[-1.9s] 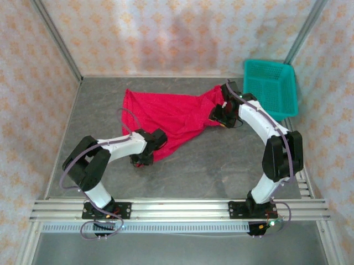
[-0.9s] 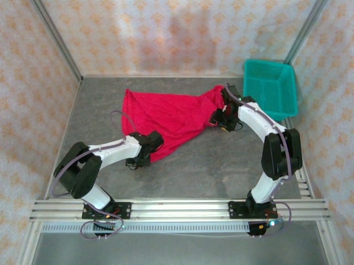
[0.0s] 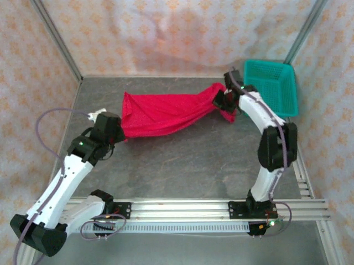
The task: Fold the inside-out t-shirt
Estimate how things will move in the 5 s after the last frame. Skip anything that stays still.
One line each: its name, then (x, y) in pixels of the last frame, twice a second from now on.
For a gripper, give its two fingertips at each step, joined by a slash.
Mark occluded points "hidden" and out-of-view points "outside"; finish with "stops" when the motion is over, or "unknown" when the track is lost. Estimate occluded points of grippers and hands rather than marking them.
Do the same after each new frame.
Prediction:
red t-shirt: (171, 110) (185, 97) (180, 128) (178, 141) (180, 136) (182, 112) (184, 83) (182, 128) (184, 87) (181, 88) (177, 104)
robot's left gripper: (114, 131)/(115, 131) (94, 84)/(94, 84) (109, 97)/(109, 97) (115, 127)/(116, 127) (117, 129)/(117, 129) (101, 65)/(102, 65) (51, 65)/(51, 65) (81, 73)/(81, 73) (109, 44)/(110, 44) (101, 74)/(101, 74) (113, 152)/(113, 152)
robot's right gripper: (217, 105)/(217, 106) (254, 68)/(254, 69) (232, 118)/(234, 120) (227, 115)/(236, 120) (220, 117)/(223, 118) (250, 46)/(251, 47) (295, 50)/(295, 50) (266, 51)/(266, 51) (240, 30)/(241, 30) (235, 53)/(235, 53) (215, 154)/(216, 155)

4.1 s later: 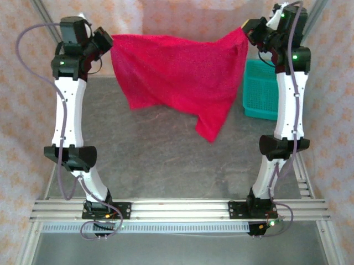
red t-shirt: (184, 74) (180, 91) (176, 108) (172, 125) (173, 125) stops
robot's left gripper: (107, 38)/(107, 37) (107, 96)/(107, 96) (111, 152)/(111, 152) (94, 143)/(102, 135) (132, 111)/(137, 108) (122, 110)/(126, 107) (131, 101)/(135, 99) (116, 116)/(119, 113) (109, 151)/(114, 148) (106, 174)/(113, 166) (112, 165)/(113, 165)
robot's right gripper: (243, 26)/(244, 26) (225, 76)/(225, 76) (216, 155)/(216, 156) (219, 124)/(227, 132) (202, 100)/(208, 107) (224, 110)/(231, 117) (210, 87)/(216, 93) (208, 98)/(215, 105) (215, 121)/(224, 127) (221, 147)/(232, 153) (216, 165)/(224, 167)

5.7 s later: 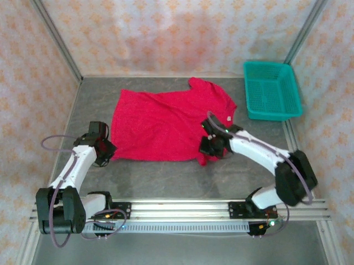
red t-shirt: (175, 123) (175, 123) (175, 123) (176, 121) (179, 113) (183, 104) (181, 105) (184, 118) (214, 145) (235, 159) (235, 158)
robot's left gripper: (108, 156)/(109, 156) (113, 157)/(114, 157) (114, 157)/(114, 157) (114, 157)/(114, 156) (112, 154)/(113, 154) (90, 104)/(91, 104) (79, 98)/(79, 98) (25, 83)/(25, 83) (63, 64)/(63, 64) (130, 111)/(130, 111) (132, 118)/(135, 117)
robot's right gripper: (204, 152)/(205, 152) (202, 144)/(211, 146) (213, 160)/(220, 163) (215, 149)/(220, 151) (217, 144)/(218, 144) (242, 89)/(242, 89) (252, 91)/(253, 91) (300, 85)/(300, 85) (257, 67)/(257, 67) (219, 98)/(220, 99) (218, 92)/(228, 97)

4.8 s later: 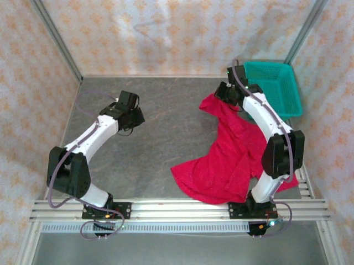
robot's left gripper: (137, 120)/(138, 120) (108, 120)/(128, 113) (100, 125)/(121, 123) (106, 125)/(122, 119) (191, 165)/(205, 170) (230, 183)/(242, 190) (226, 183)/(238, 190) (224, 182)/(233, 188) (229, 185)/(229, 185) (199, 146)/(200, 146) (177, 163)/(178, 163)
robot's right gripper: (220, 95)/(220, 95) (237, 98)/(258, 107) (245, 130)/(265, 137) (238, 114)/(257, 121) (247, 117)/(264, 129) (259, 119)/(272, 135) (255, 118)/(268, 134) (254, 117)/(266, 132) (254, 117)/(265, 132) (226, 109)/(237, 117) (206, 96)/(218, 100)

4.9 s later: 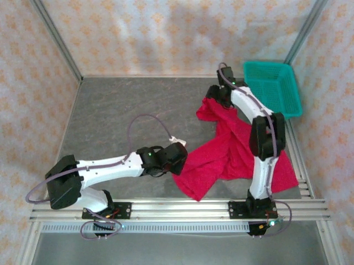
red t-shirt: (235, 155) (229, 153) (214, 138) (172, 94) (170, 122) (179, 135) (176, 137) (174, 136) (174, 124) (174, 120) (174, 120)
robot's left gripper: (179, 162)/(179, 162) (174, 161)/(174, 161) (137, 130)/(138, 130) (56, 89)/(57, 88) (41, 68)/(42, 68) (111, 76)/(111, 76) (108, 97)/(125, 93) (128, 139)/(143, 133) (124, 117)/(137, 109) (101, 121)/(113, 113) (96, 148)/(106, 138)
robot's right gripper: (211, 96)/(223, 102) (199, 96)/(210, 98) (213, 74)/(213, 74) (285, 49)/(285, 49) (294, 49)/(294, 49) (222, 68)/(222, 68) (207, 85)/(220, 89) (204, 121)/(216, 126) (208, 108)/(220, 114) (210, 115)/(222, 120) (216, 155)/(229, 159)

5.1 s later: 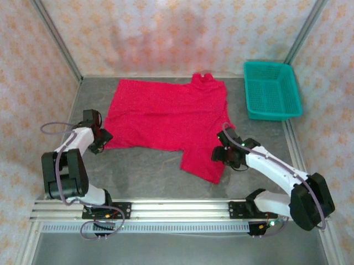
red t-shirt: (174, 120) (173, 121) (169, 124) (165, 126) (163, 127) (163, 127) (163, 127) (163, 127) (162, 126) (163, 126) (164, 131)
robot's left gripper: (98, 148)/(107, 140) (102, 146)/(103, 145) (99, 144)/(99, 144) (87, 141)/(87, 140) (95, 138)/(96, 137) (91, 117)/(103, 109) (102, 107)/(113, 102) (103, 105)/(113, 101) (108, 103)/(108, 103) (104, 97)/(104, 96) (100, 115)/(100, 115)
robot's right gripper: (216, 158)/(229, 161) (211, 172)/(224, 175) (217, 176)/(217, 177) (228, 157)/(229, 157) (217, 120)/(218, 121) (203, 100)/(212, 103) (194, 90)/(202, 91) (197, 86)/(203, 89) (196, 87)/(196, 87) (199, 75)/(200, 75) (211, 102)/(211, 102)

